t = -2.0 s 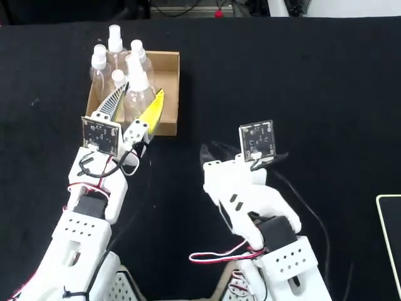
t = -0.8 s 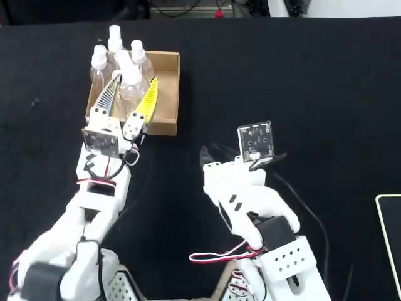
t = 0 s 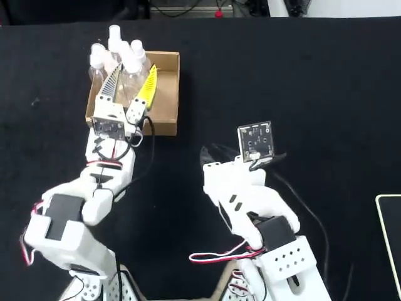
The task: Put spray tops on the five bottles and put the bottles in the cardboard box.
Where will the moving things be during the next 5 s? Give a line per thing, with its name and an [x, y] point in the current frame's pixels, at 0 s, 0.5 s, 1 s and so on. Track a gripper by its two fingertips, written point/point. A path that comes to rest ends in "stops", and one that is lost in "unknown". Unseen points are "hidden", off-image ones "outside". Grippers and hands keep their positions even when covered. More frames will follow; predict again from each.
clear spray bottle: [133, 78] [134, 79] [128, 78] [133, 81] [140, 85] [145, 87] [148, 93] [150, 96] [151, 98] stops
left gripper: [122, 63]/[155, 64] [123, 65]/[156, 64] [116, 67]/[150, 64] [121, 69]/[155, 67] [128, 70]/[163, 70] [134, 73]/[166, 74] [137, 80]/[168, 81] [139, 83]/[169, 85] [141, 85]/[171, 88] [141, 87]/[171, 89] [142, 87]/[172, 91]

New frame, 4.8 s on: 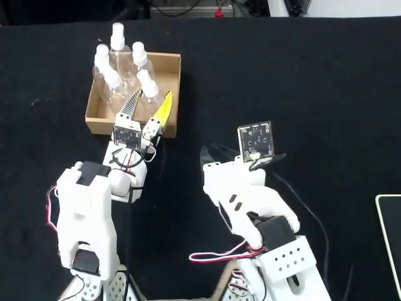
left gripper: [142, 88]/[170, 91] [142, 87]/[173, 92] [142, 86]/[176, 92] [141, 86]/[176, 93] [139, 87]/[174, 94] [139, 87]/[174, 94] [140, 90]/[182, 102] [133, 84]/[179, 96] [107, 100]/[152, 105] [80, 115]/[126, 113] [53, 130]/[99, 122]

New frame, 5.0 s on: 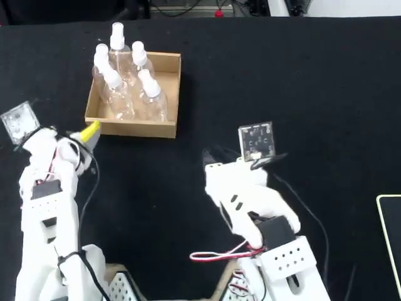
left gripper: [53, 130]/[99, 122] [60, 140]/[95, 161] [69, 157]/[94, 170] [77, 172]/[93, 172] [81, 174]/[94, 173] [85, 175]/[94, 175] stops
right gripper: [206, 149]/[215, 145] [214, 149]/[223, 147] [230, 162]/[238, 160] [244, 176]/[252, 174] [247, 179]/[256, 177] [251, 183]/[259, 181] stops

